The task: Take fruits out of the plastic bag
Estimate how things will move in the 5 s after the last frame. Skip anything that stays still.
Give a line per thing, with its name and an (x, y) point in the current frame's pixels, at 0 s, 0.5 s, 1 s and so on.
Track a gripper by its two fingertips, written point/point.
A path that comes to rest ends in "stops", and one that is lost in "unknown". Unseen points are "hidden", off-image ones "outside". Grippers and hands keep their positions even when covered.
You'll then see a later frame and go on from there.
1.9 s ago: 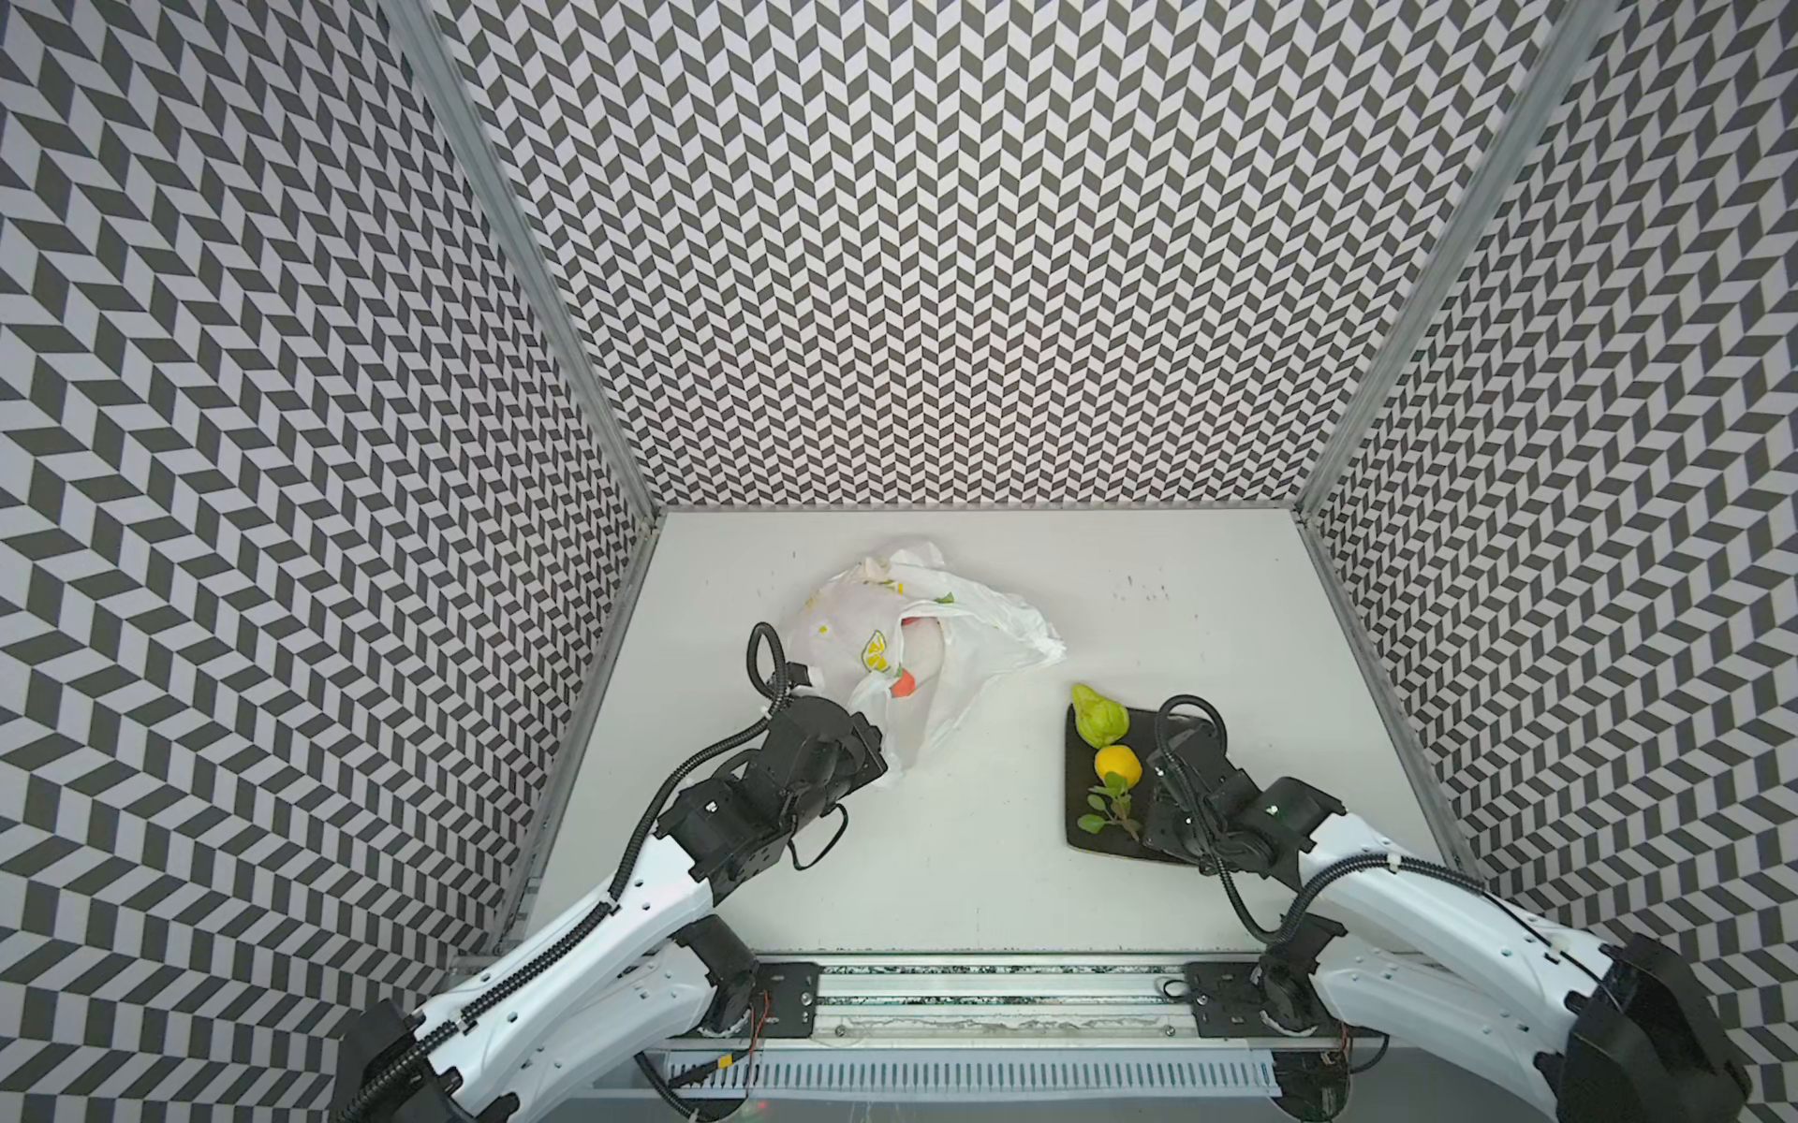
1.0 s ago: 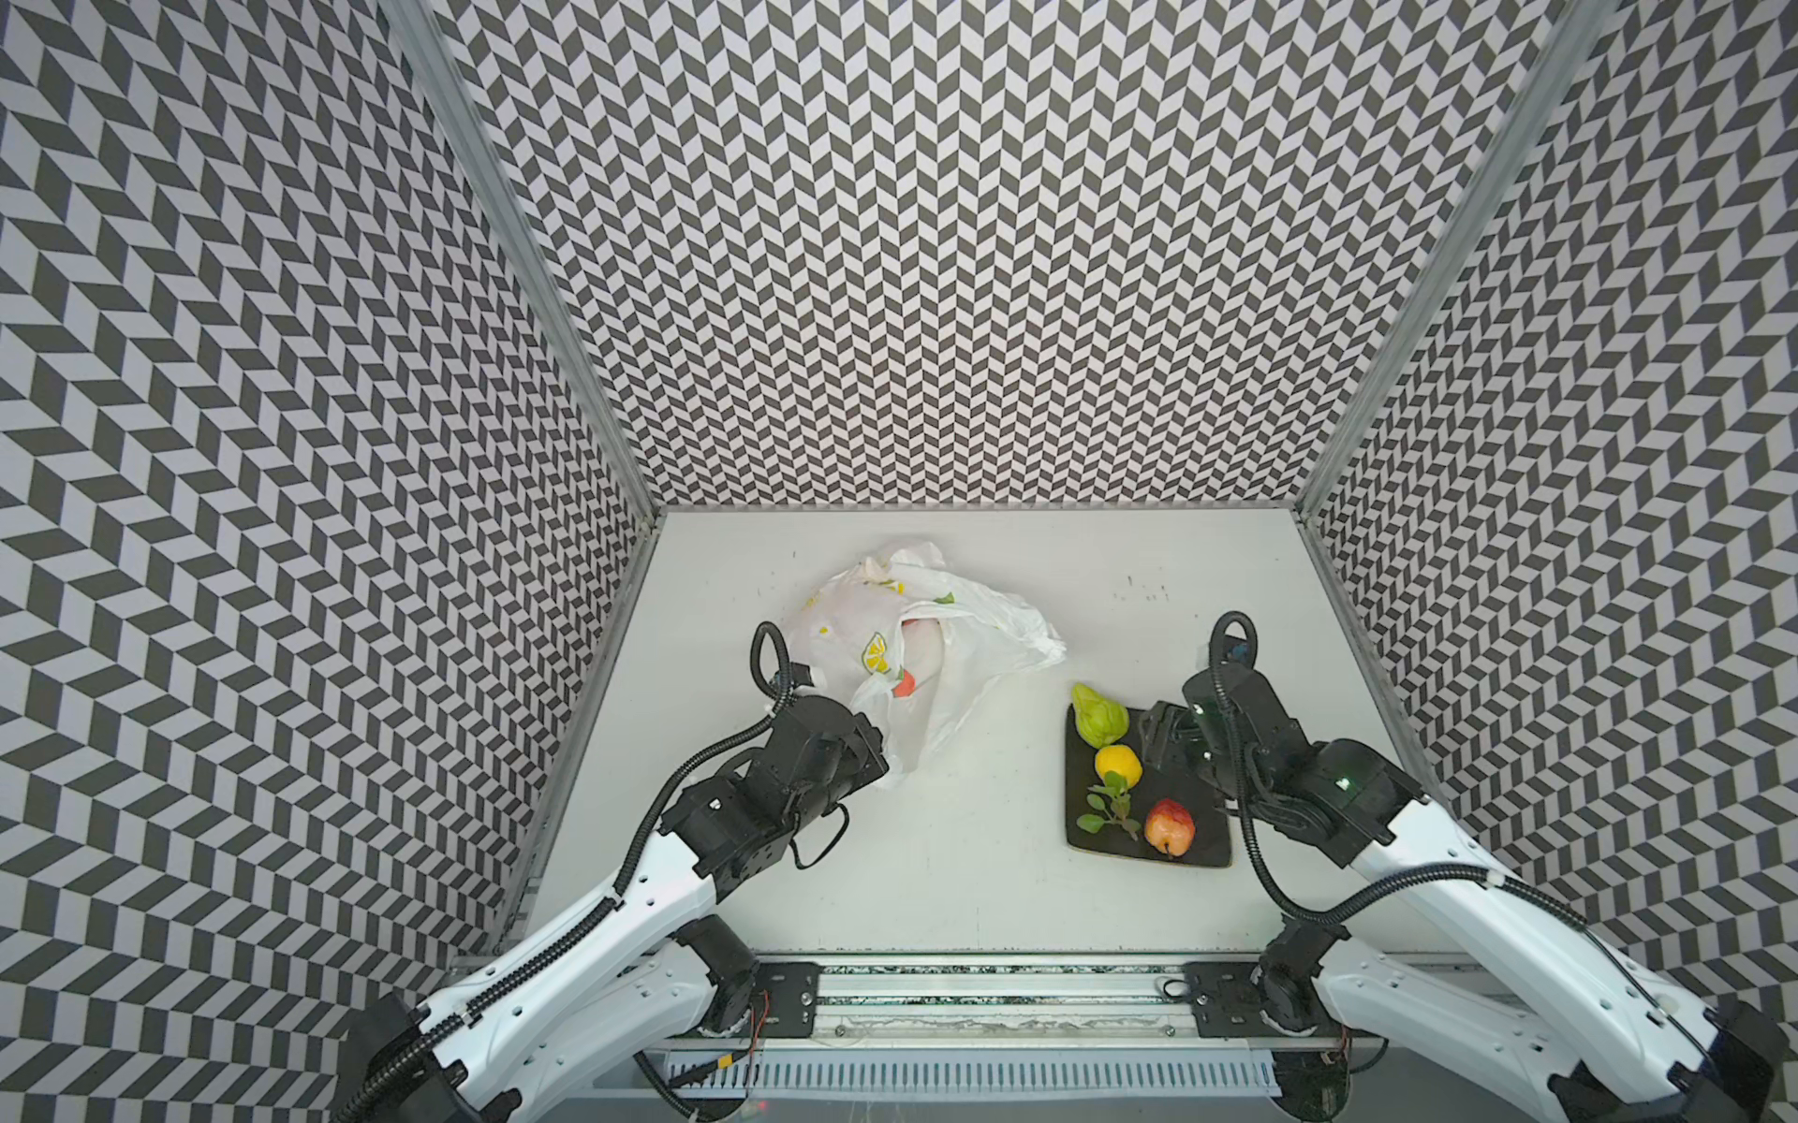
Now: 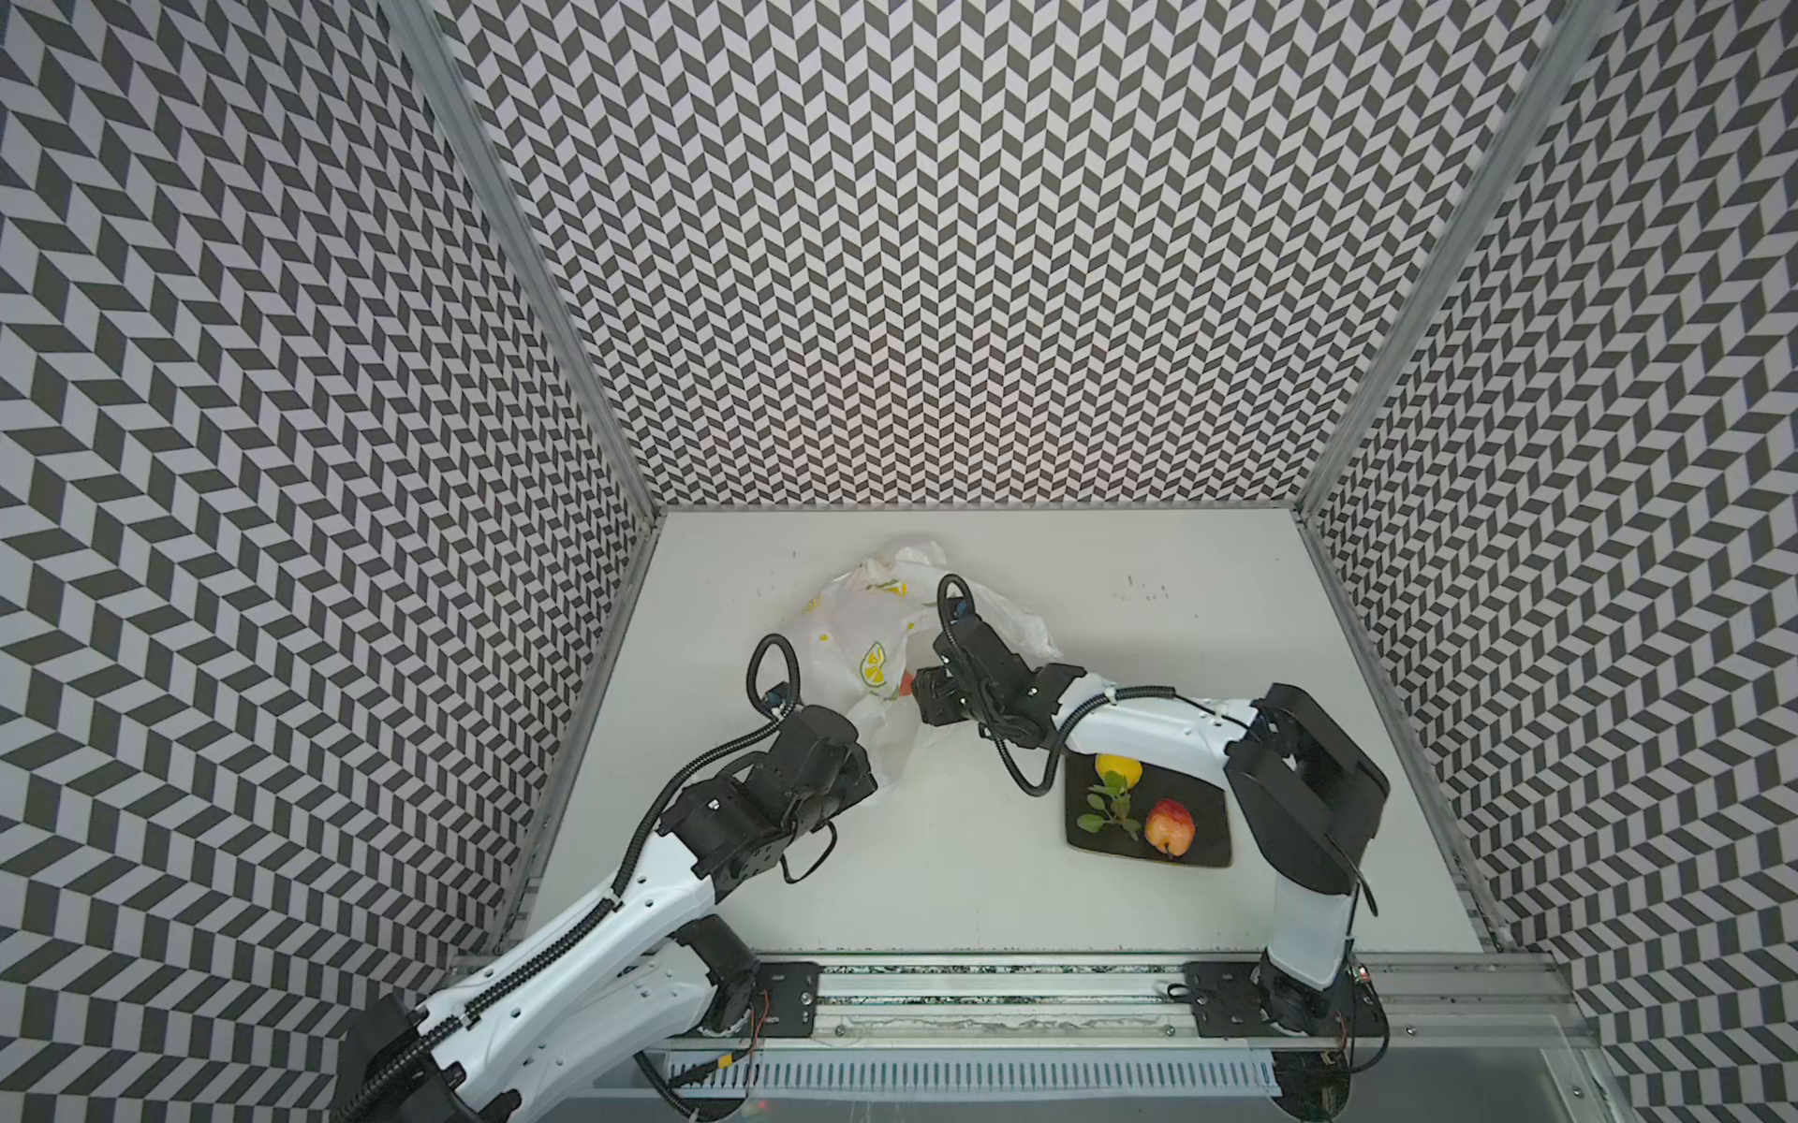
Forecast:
white plastic bag: (907, 649) (893, 657) (871, 657) (856, 662) (851, 672) (847, 677) (846, 677) (851, 675) (878, 667) (888, 678) (897, 682)
small pink-orange fruit: (907, 685) (888, 688) hidden hidden hidden (860, 693) (860, 693) (863, 697) (879, 699) hidden hidden
robot's left gripper: (858, 764)/(862, 761) (836, 760)/(837, 760) (821, 777)/(822, 776) (828, 770)/(830, 769) (757, 744)/(815, 696) (684, 708)/(734, 648) (718, 704)/(760, 655) (759, 674)/(773, 659) (809, 637)/(811, 636) (770, 695)/(822, 661) (854, 697)/(919, 671)
robot's right gripper: (915, 684)/(950, 678) (879, 661)/(915, 655) (829, 685)/(864, 672) (806, 691)/(842, 666) (832, 713)/(865, 683) (846, 712)/(879, 683) (842, 719)/(873, 690) (845, 726)/(875, 697) (856, 724)/(887, 696) (873, 731)/(904, 705) (881, 720)/(913, 698)

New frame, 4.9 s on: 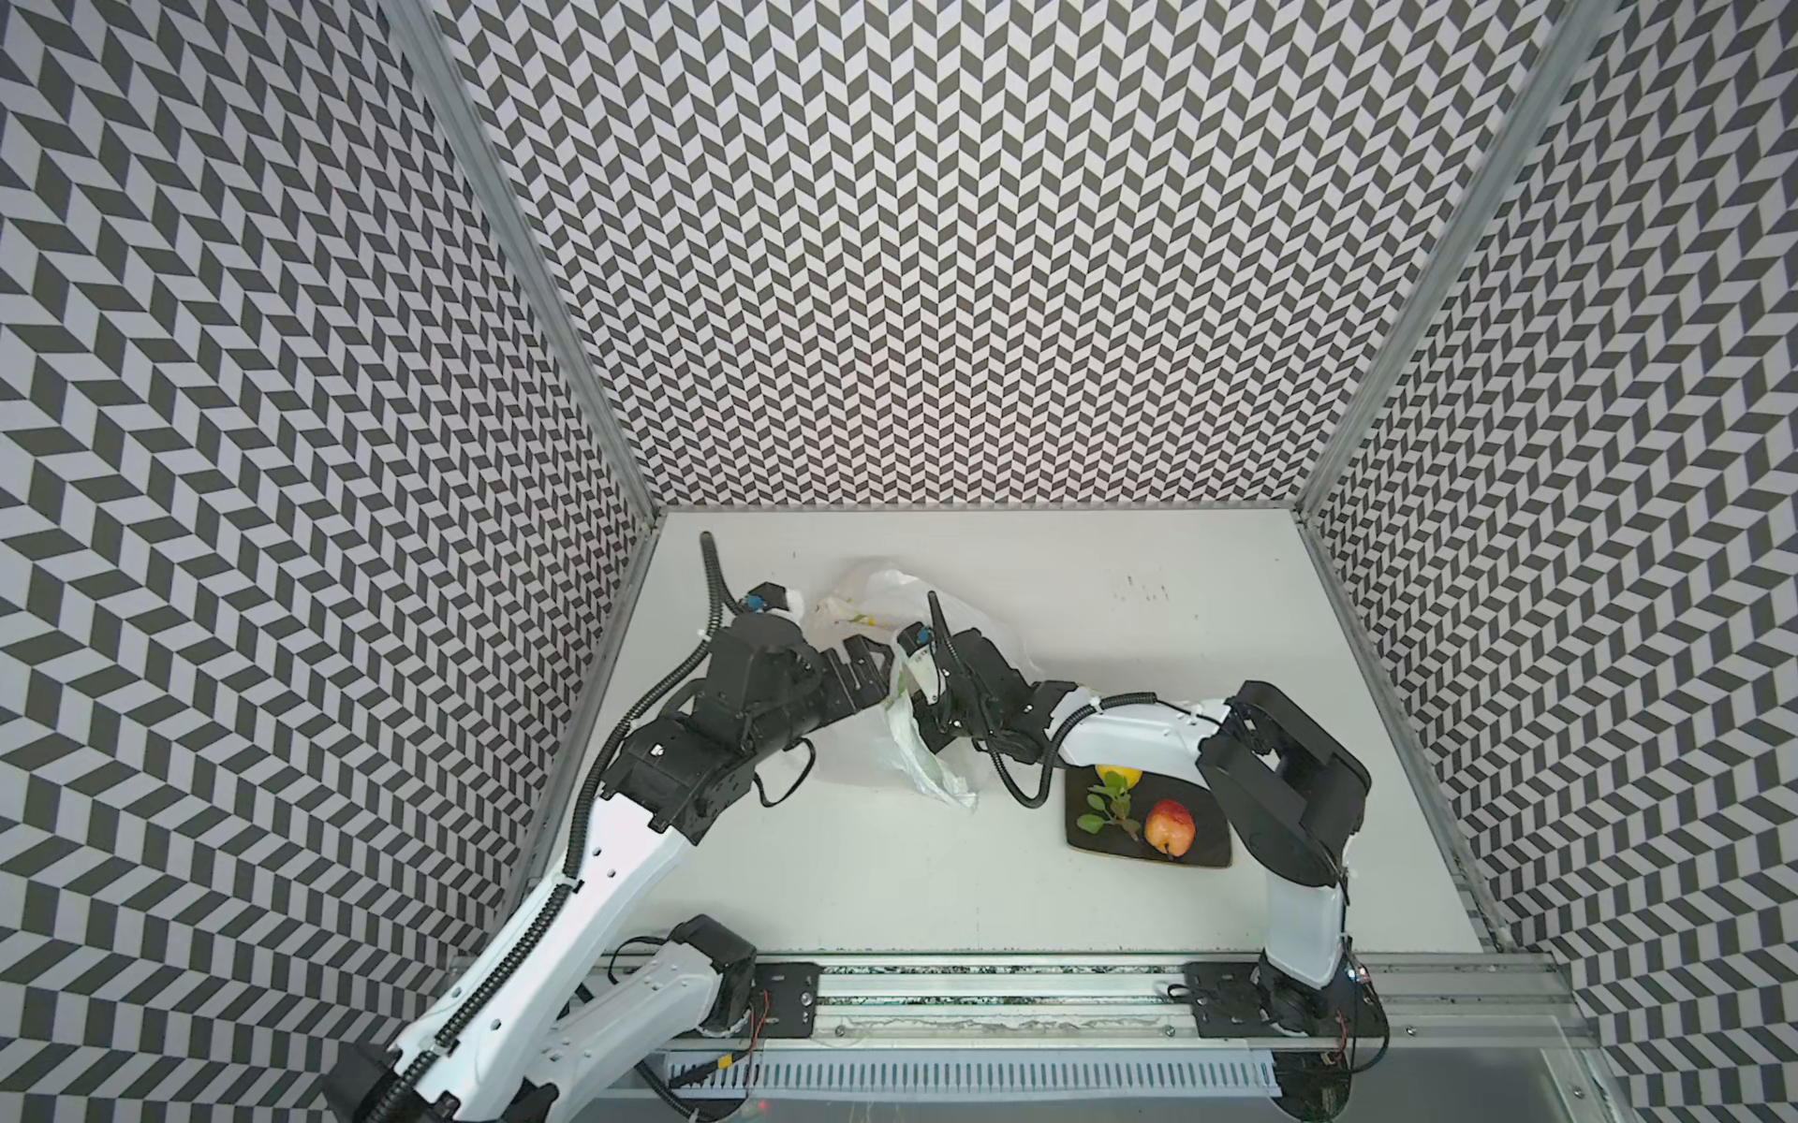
robot's left gripper: (825, 680)/(889, 651) (870, 730)/(926, 706) (892, 730)/(909, 723) (844, 797)/(846, 797) (833, 816)/(835, 815) (832, 815)/(833, 814) stops
robot's right gripper: (881, 722)/(913, 699) (881, 719)/(913, 699) (878, 718)/(910, 700) (896, 729)/(931, 714) (871, 735)/(904, 710) (829, 742)/(856, 701) (808, 743)/(833, 695) (794, 731)/(820, 686) (849, 743)/(874, 704) (851, 745)/(878, 699) (839, 733)/(853, 676)

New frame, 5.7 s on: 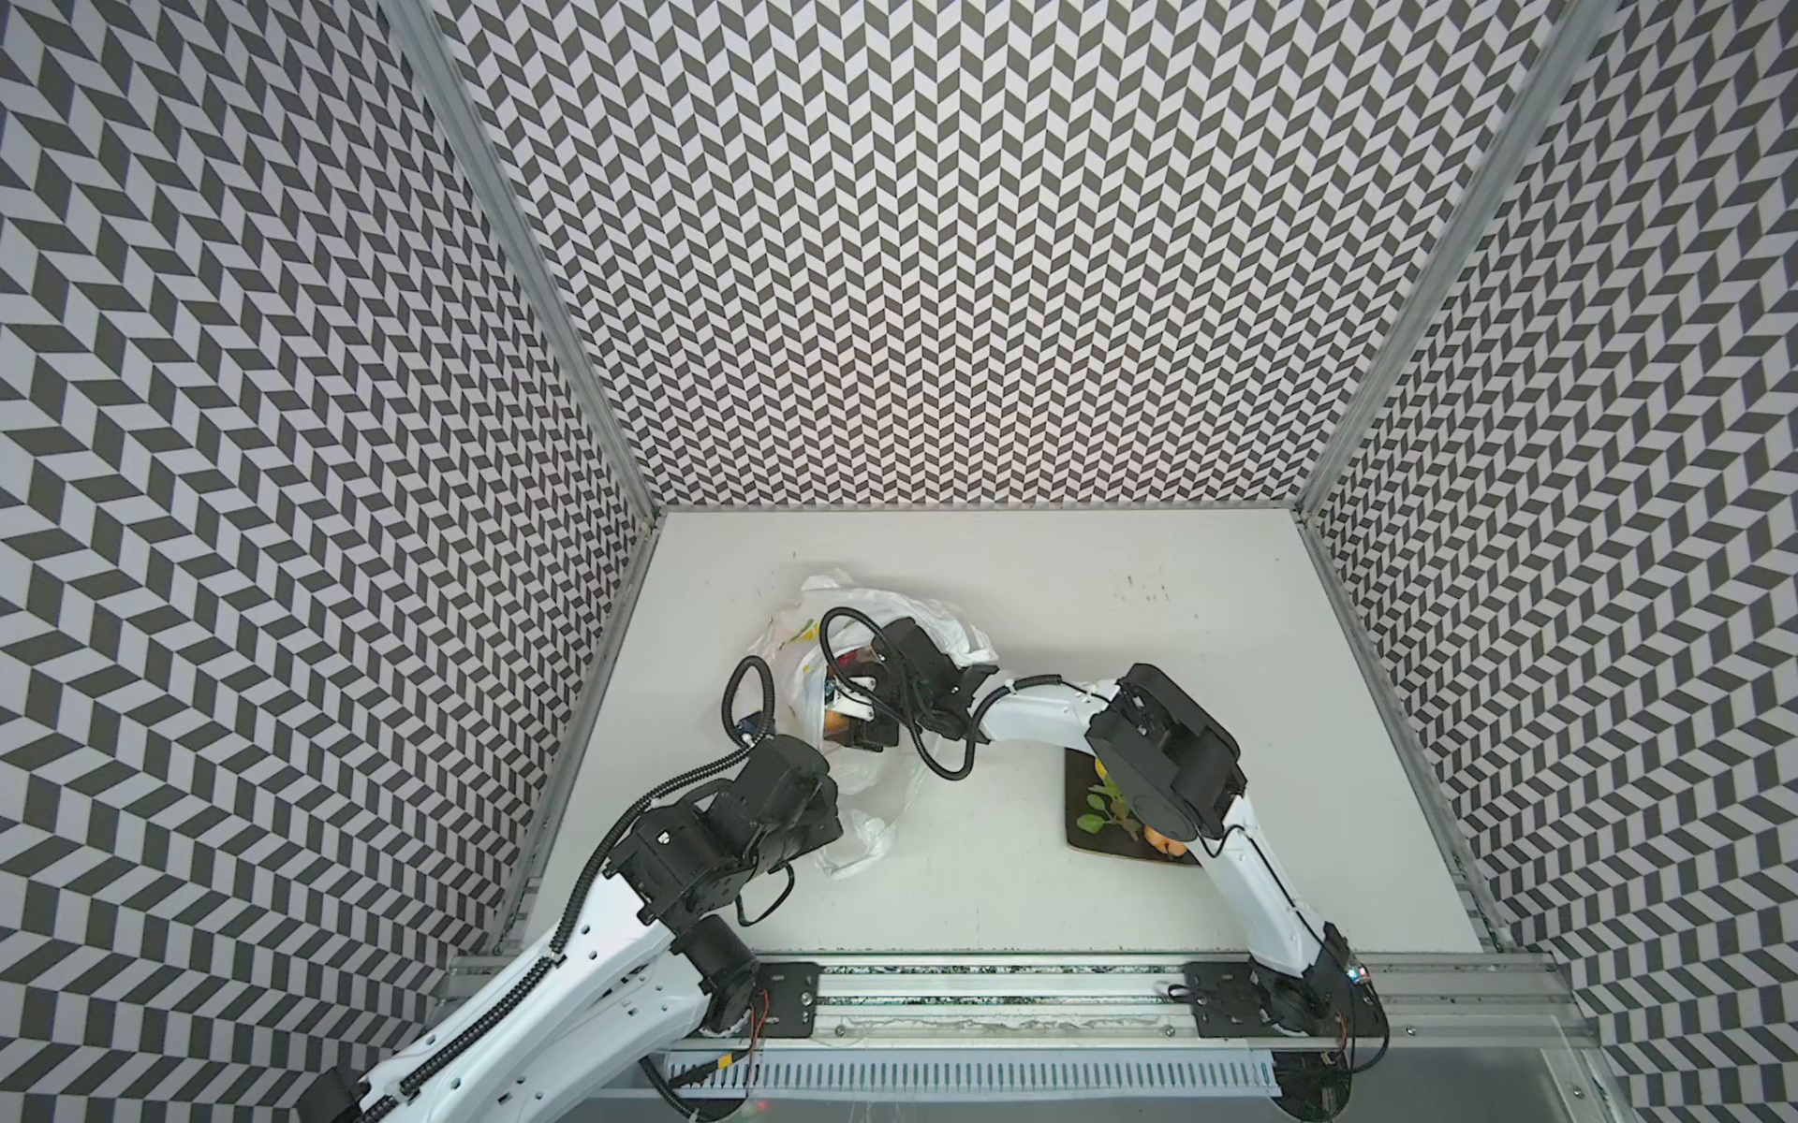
red-orange mango: (837, 722) (832, 722) (820, 730) (832, 736) (840, 730) (874, 727) (973, 729) (1089, 706) (1138, 724) (1177, 738) (1171, 740)
robot's right gripper: (827, 735)/(829, 689) (824, 743)/(828, 695) (807, 748)/(810, 705) (823, 752)/(826, 718) (848, 746)/(853, 714) (883, 749)/(892, 716) (970, 758)/(985, 726) (1094, 716)/(1124, 708) (1148, 739)/(1178, 743) (1160, 756)/(1189, 765) (1146, 746)/(1192, 760)

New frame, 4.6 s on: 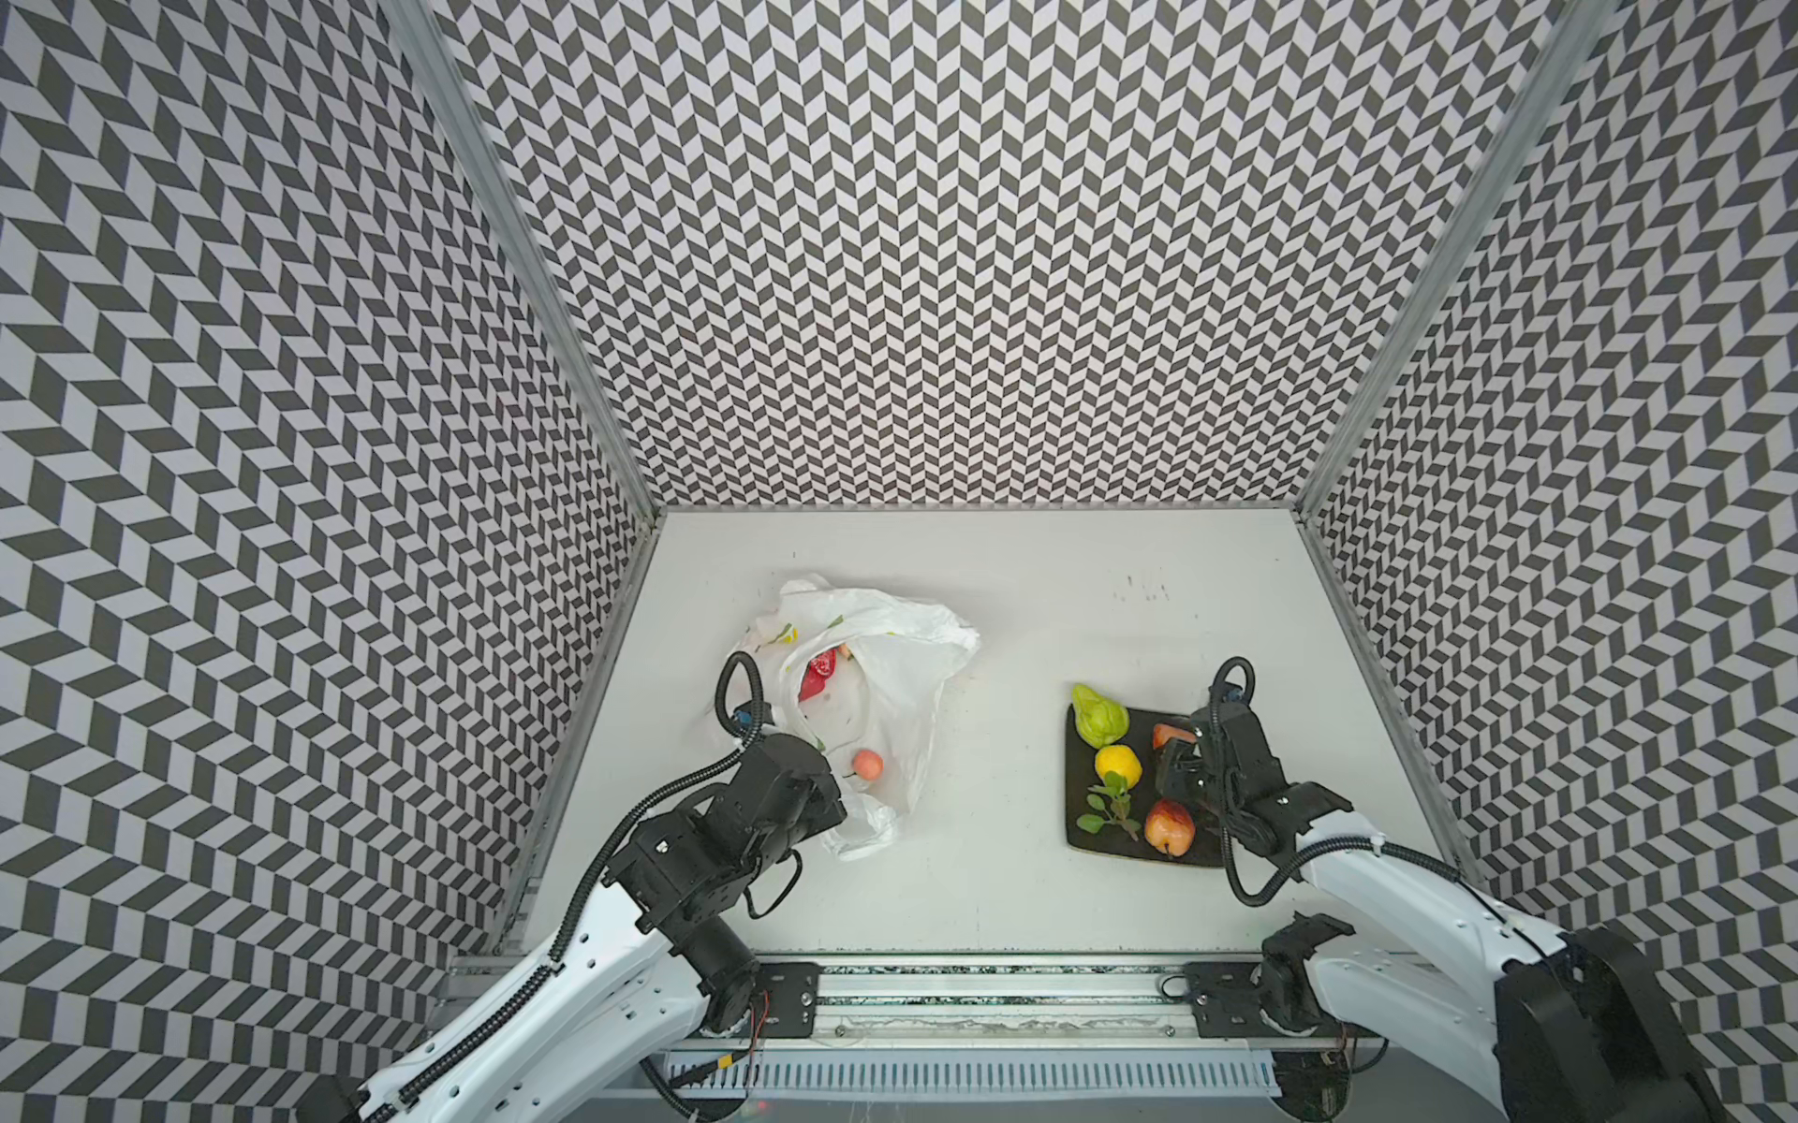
robot's left gripper: (829, 780)/(830, 780) (829, 780)/(830, 780) (829, 781)/(831, 780) (830, 785)/(832, 784) (829, 786)/(831, 785) (827, 770)/(828, 770) (829, 782)/(831, 781) (822, 797)/(824, 796) (766, 786)/(832, 752) (753, 694)/(838, 671) (780, 693)/(859, 685)
robot's right gripper: (1159, 755)/(1188, 764) (1147, 738)/(1197, 754) (1142, 665)/(1184, 670) (921, 710)/(953, 686) (847, 719)/(875, 703) (854, 735)/(871, 701) (841, 711)/(853, 676) (842, 718)/(866, 692) (830, 722)/(858, 712) stops

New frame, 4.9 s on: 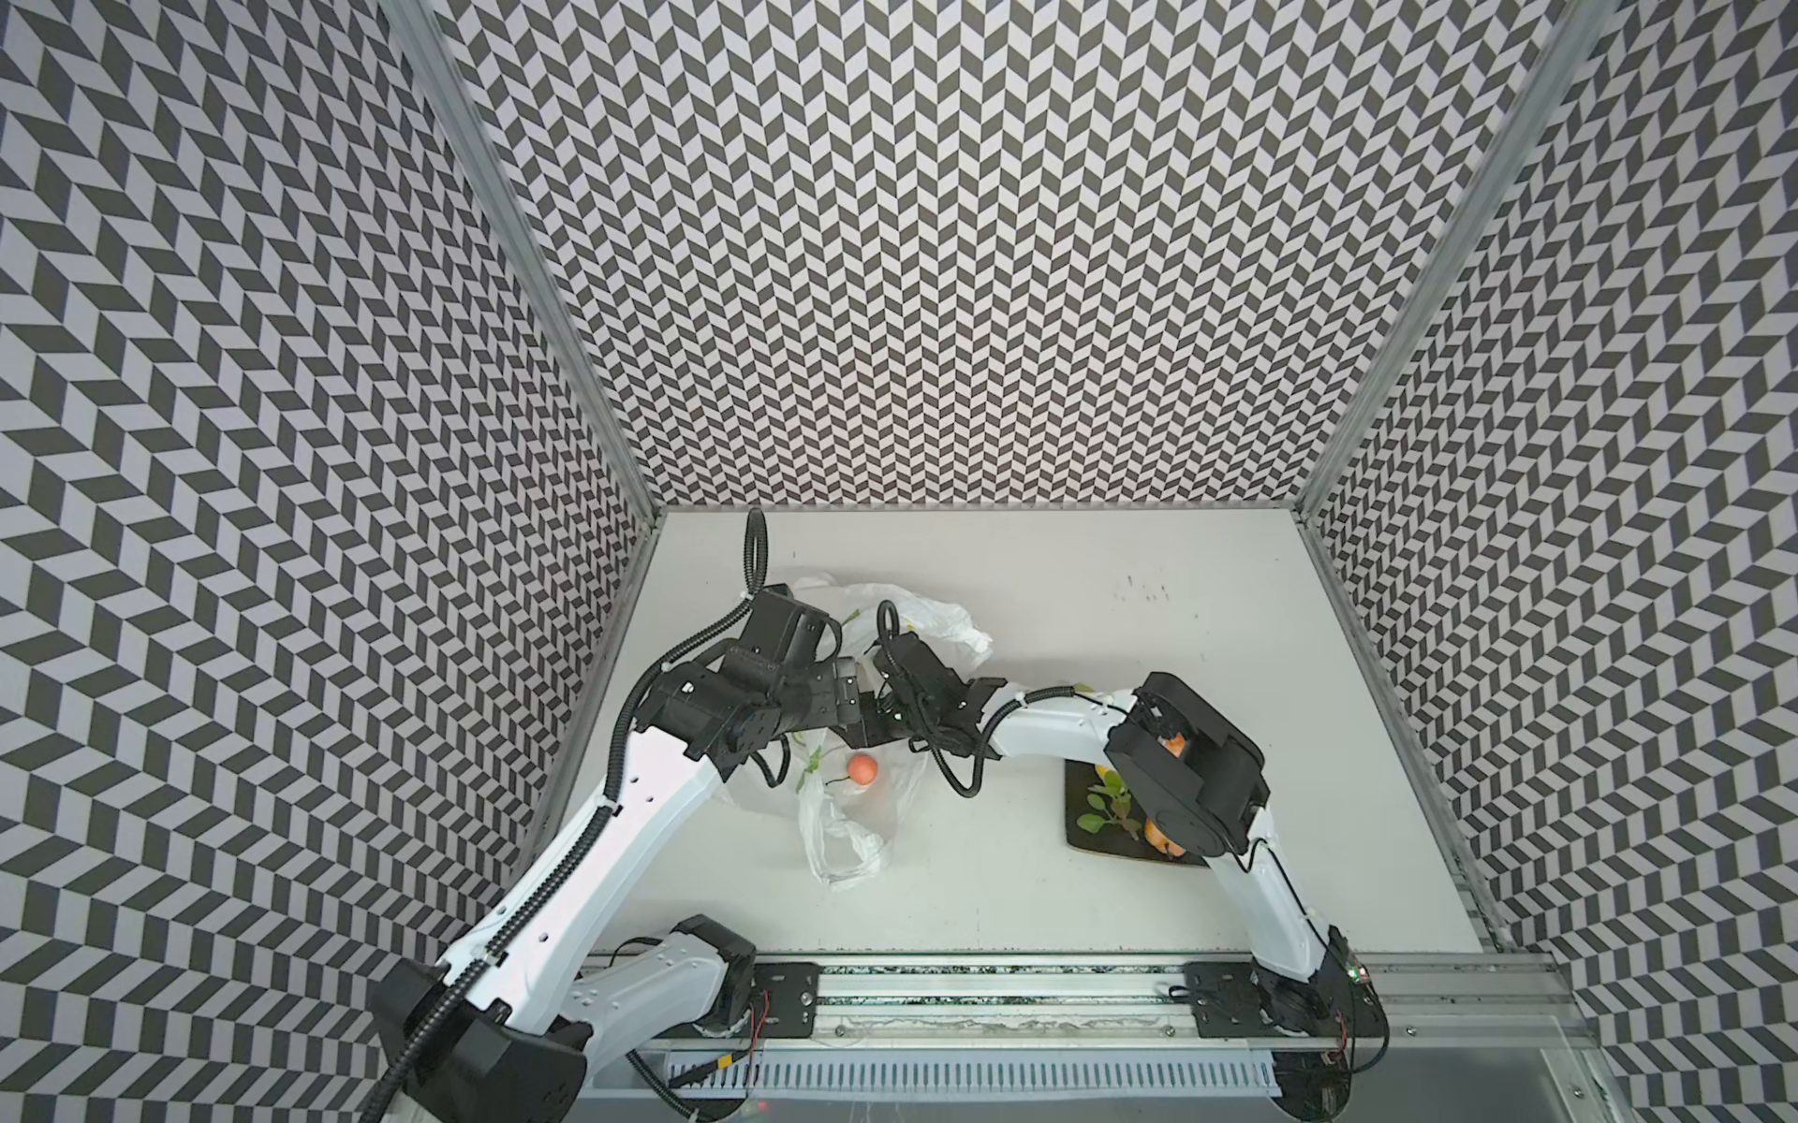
white plastic bag: (857, 713) (857, 719) (887, 719) (928, 719) (943, 726) (936, 739) (930, 752) stops
small pink-orange fruit: (863, 769) (865, 769) hidden hidden hidden hidden (955, 792) stops
red strawberry: hidden hidden hidden (933, 719) (930, 719) (924, 720) (919, 722) hidden hidden hidden (891, 724)
robot's left gripper: (771, 697)/(850, 686) (801, 691)/(847, 688) (842, 702)/(844, 702) (937, 632)/(939, 633) (874, 709)/(876, 710) (880, 737)/(882, 737) (880, 764)/(882, 764) stops
robot's right gripper: (828, 721)/(857, 715) (836, 730)/(865, 723) (877, 760)/(905, 744) (903, 765)/(932, 750) (909, 775)/(941, 758) (901, 758)/(937, 738) (900, 746)/(939, 729) (898, 712)/(945, 702) (880, 753)/(922, 734) (873, 757)/(910, 737) (870, 759)/(904, 741)

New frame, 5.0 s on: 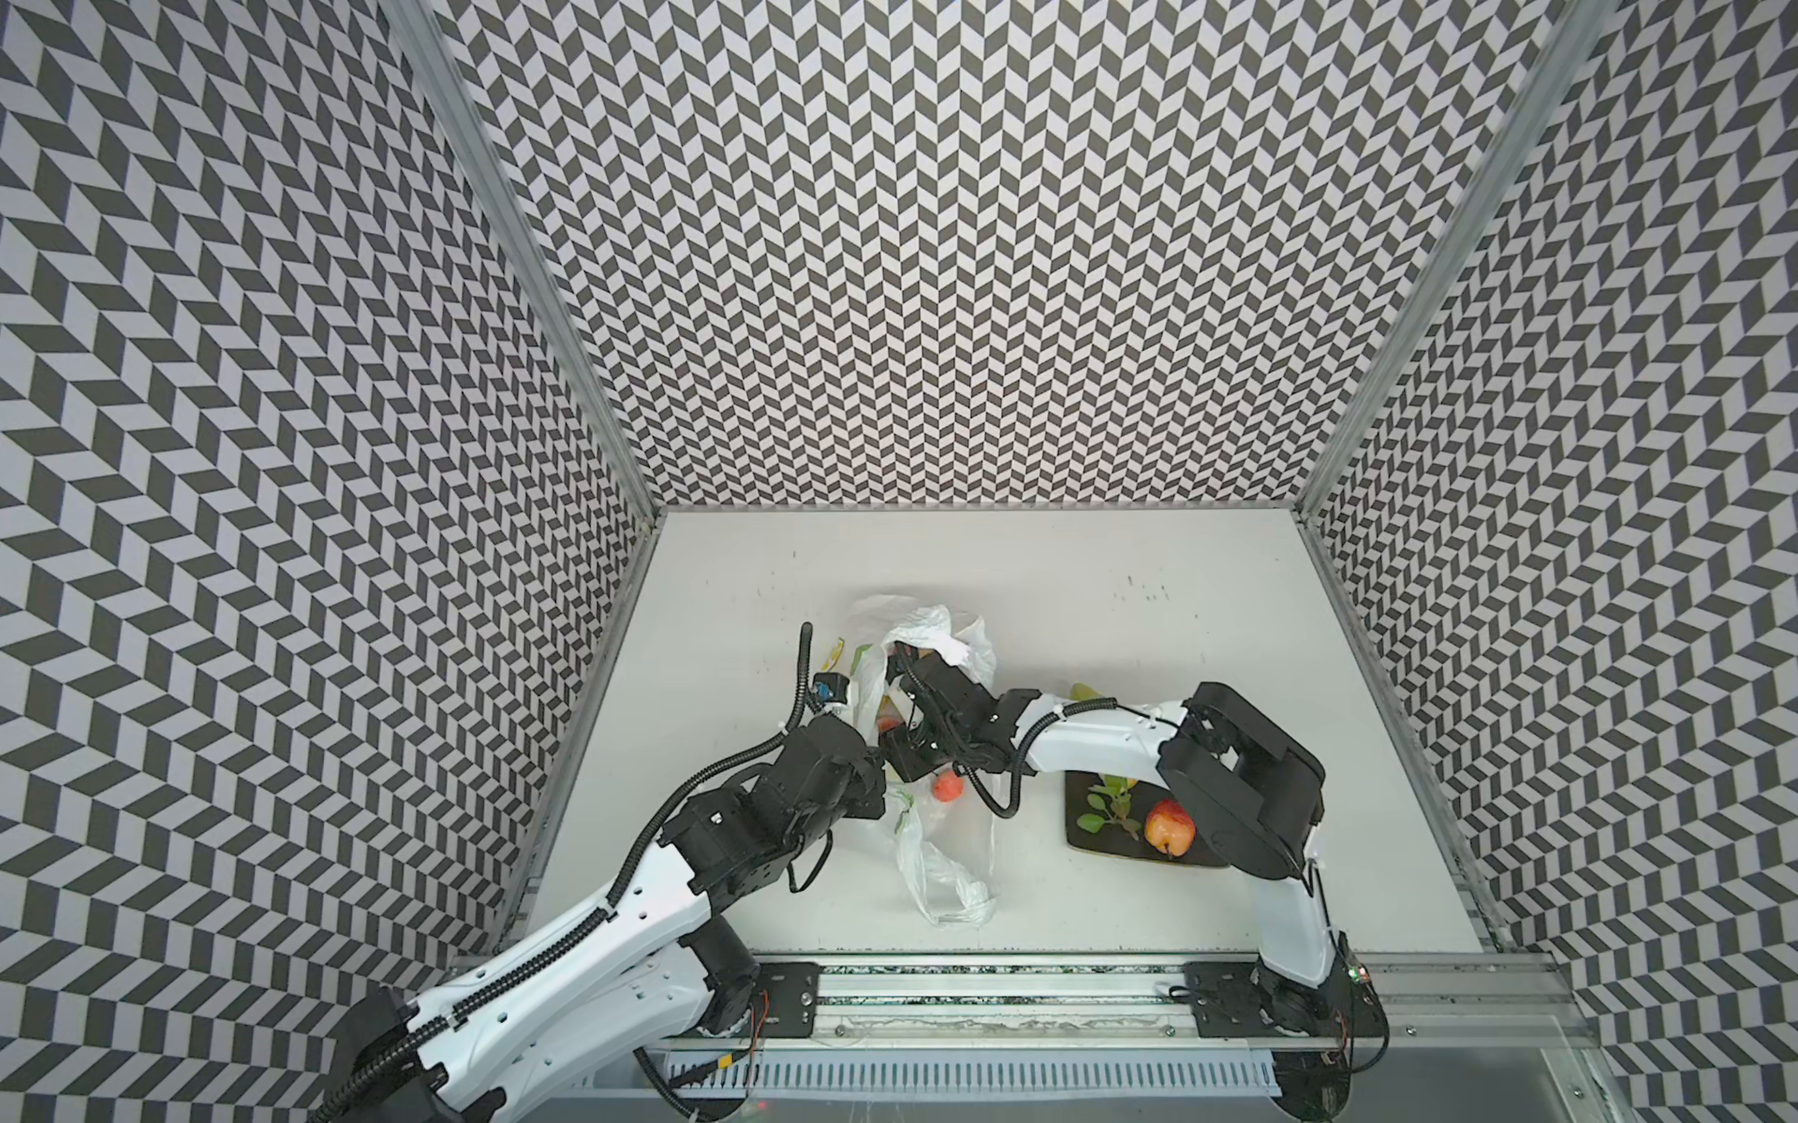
white plastic bag: (924, 750) (924, 750) (930, 744) (919, 750) (913, 744) (917, 738) (929, 734) (940, 731) (941, 722) (951, 724) (957, 724)
red-yellow peach: (893, 741) (893, 741) (899, 738) hidden (891, 755) hidden hidden (937, 736) (955, 738) (985, 738) (1080, 748)
red strawberry: (891, 724) (888, 724) (913, 705) hidden (879, 699) (891, 697) (912, 706) (927, 716) hidden (944, 705) (944, 707)
yellow-orange fruit: hidden (885, 702) (896, 691) (882, 702) hidden (879, 677) (900, 678) (911, 676) stops
robot's left gripper: (874, 754)/(876, 754) (871, 751)/(873, 751) (871, 746)/(872, 745) (864, 756)/(866, 755) (862, 756)/(864, 756) (862, 749)/(863, 749) (866, 737)/(867, 737) (883, 718)/(885, 717) (887, 677)/(889, 676) (892, 696)/(893, 696) (893, 695)/(894, 695)
robot's right gripper: (870, 759)/(904, 741) (879, 751)/(908, 736) (898, 753)/(932, 735) (870, 748)/(908, 731) (864, 733)/(895, 718) (881, 726)/(902, 716) (912, 738)/(932, 726) (917, 755)/(936, 743) (942, 774)/(959, 758) (967, 763)/(984, 744) (1065, 777)/(1086, 765)

